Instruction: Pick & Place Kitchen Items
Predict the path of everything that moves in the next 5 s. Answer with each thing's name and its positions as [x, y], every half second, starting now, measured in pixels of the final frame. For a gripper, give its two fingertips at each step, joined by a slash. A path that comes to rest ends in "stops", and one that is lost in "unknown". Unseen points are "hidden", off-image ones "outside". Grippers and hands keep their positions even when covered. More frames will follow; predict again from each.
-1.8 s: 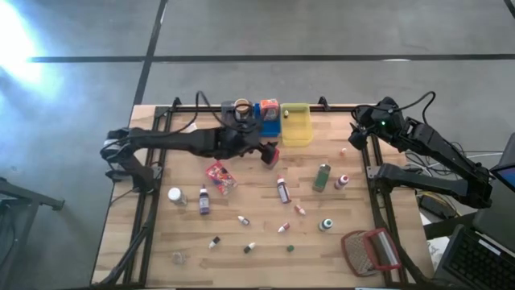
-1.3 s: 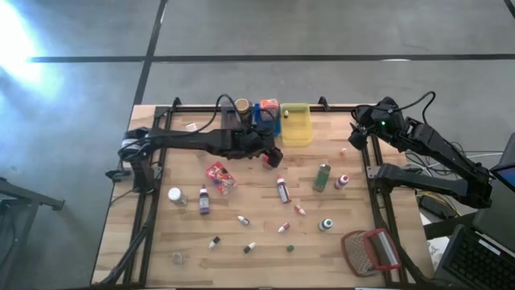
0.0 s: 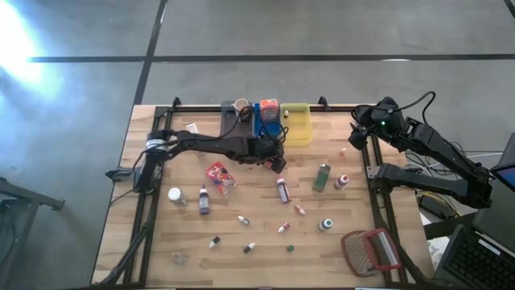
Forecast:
red-lidded spice container: [270, 160] [270, 160] [270, 160] [270, 160] hidden hidden hidden [228, 113] [228, 115] stops
robot's left gripper: [265, 148]/[279, 158] [267, 148]/[279, 156] [269, 149]/[277, 155] [269, 149]/[277, 155] [263, 134]/[272, 140] [233, 109]/[244, 112] [219, 100]/[229, 101] [219, 104]/[229, 105] [223, 108]/[232, 108] stops

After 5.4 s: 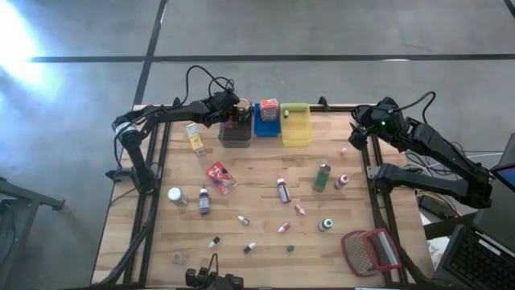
robot's left gripper: [224, 110]/[235, 111] [224, 110]/[235, 111] [223, 106]/[236, 107] [222, 94]/[235, 95] [223, 92]/[235, 92] [246, 100]/[254, 111] [237, 118]/[241, 133] [221, 130]/[225, 144] [215, 139]/[219, 152] [216, 142]/[220, 155] [212, 144]/[215, 157]
robot's right gripper: [351, 123]/[365, 108] [351, 123]/[365, 108] [351, 123]/[365, 108] [351, 123]/[365, 108] [351, 123]/[365, 108] [351, 123]/[365, 108] [351, 123]/[365, 108] [351, 123]/[365, 108] [350, 120]/[364, 105] [341, 111]/[358, 98] [335, 111]/[351, 99]

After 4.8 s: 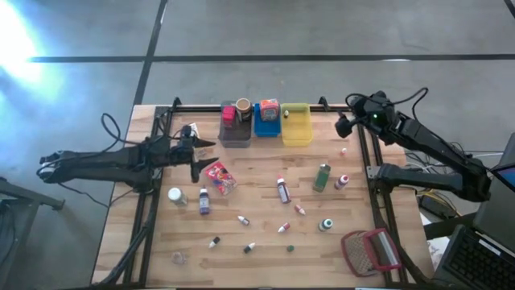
robot's left gripper: [215, 143]/[218, 157] [205, 144]/[209, 156] [204, 146]/[208, 158] [205, 150]/[209, 162] [206, 154]/[209, 166] stops
robot's right gripper: [337, 110]/[354, 98] [333, 113]/[348, 100] [331, 114]/[346, 101] [331, 113]/[346, 100] [323, 126]/[332, 112] [340, 133]/[346, 124] [350, 146]/[357, 138] [347, 147]/[353, 141] [342, 151]/[348, 146] [342, 150]/[349, 146] [342, 153]/[348, 150]

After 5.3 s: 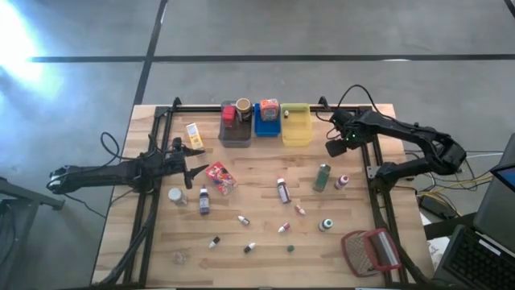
robot's right gripper: [341, 150]/[347, 148] [340, 152]/[347, 149] [342, 152]/[345, 151] [341, 153]/[344, 152] [341, 153]/[343, 152] [336, 139]/[338, 138] [321, 111]/[323, 110] [305, 108]/[307, 107] [295, 111]/[297, 110] [291, 115]/[293, 113] [289, 116]/[291, 114]

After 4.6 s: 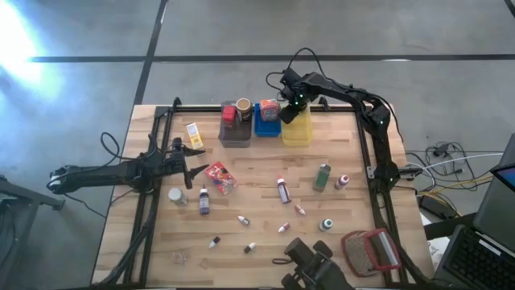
robot's right gripper: [290, 115]/[292, 114] [289, 116]/[291, 113] [291, 116]/[295, 112] [294, 115]/[297, 111] [303, 123]/[304, 120] [305, 154]/[306, 149] [294, 199]/[293, 193] [292, 229]/[290, 223] [293, 245]/[290, 235] [292, 246]/[291, 237] [292, 250]/[291, 240]

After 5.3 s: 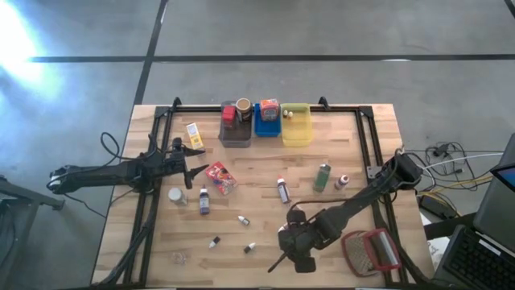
robot's right gripper: [291, 252]/[289, 241] [290, 253]/[289, 242] [291, 253]/[290, 242] [291, 251]/[290, 244] [291, 250]/[290, 246] [291, 250]/[290, 247] [295, 243]/[295, 240] [290, 200]/[290, 197] [295, 142]/[295, 140] [298, 119]/[299, 117] [295, 112]/[296, 110]

